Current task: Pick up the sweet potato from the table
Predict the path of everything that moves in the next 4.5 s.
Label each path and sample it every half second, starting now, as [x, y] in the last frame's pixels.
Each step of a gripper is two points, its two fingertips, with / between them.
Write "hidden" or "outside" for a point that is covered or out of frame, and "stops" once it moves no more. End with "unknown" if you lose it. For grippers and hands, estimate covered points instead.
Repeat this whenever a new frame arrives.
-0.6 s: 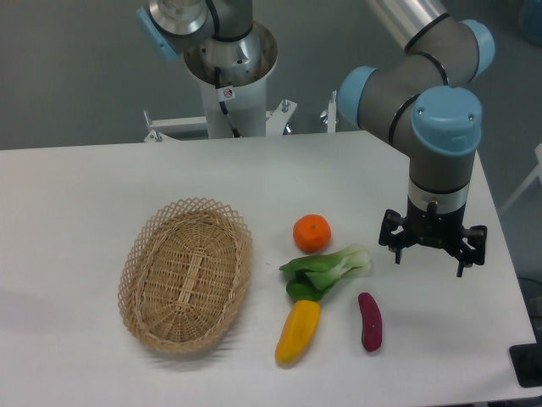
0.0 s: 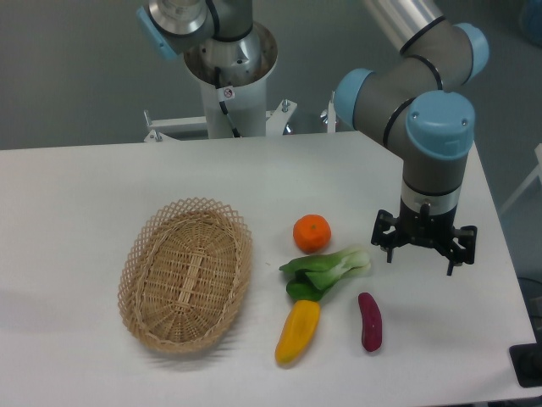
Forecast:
purple sweet potato: [370, 321] [370, 321] [370, 321] [371, 322] [373, 322] [375, 323] [366, 310] [342, 291] [326, 271] [320, 253]
gripper: [448, 270]/[393, 258] [422, 284]/[370, 277] [398, 314]/[351, 305] [395, 328]/[348, 319] [394, 332]/[353, 324] [383, 333]/[367, 329] [390, 316]/[371, 312] [344, 300]/[325, 295] [338, 279]/[319, 273] [331, 259]/[313, 250]

